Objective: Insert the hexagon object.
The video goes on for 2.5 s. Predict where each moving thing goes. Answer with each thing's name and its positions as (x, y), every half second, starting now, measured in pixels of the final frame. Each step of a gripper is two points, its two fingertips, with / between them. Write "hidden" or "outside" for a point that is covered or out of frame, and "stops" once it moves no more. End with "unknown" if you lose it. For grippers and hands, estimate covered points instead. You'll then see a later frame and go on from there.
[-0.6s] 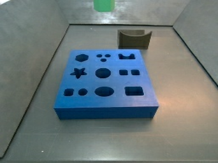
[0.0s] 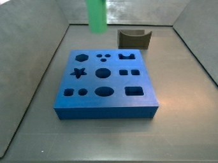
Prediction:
green hexagonal peg: (96, 12) (90, 23) (84, 33) (80, 40) (79, 41) (78, 44)
robot gripper: outside outside outside (72, 34)/(84, 38) (72, 35)/(84, 39) (71, 38)/(82, 42)

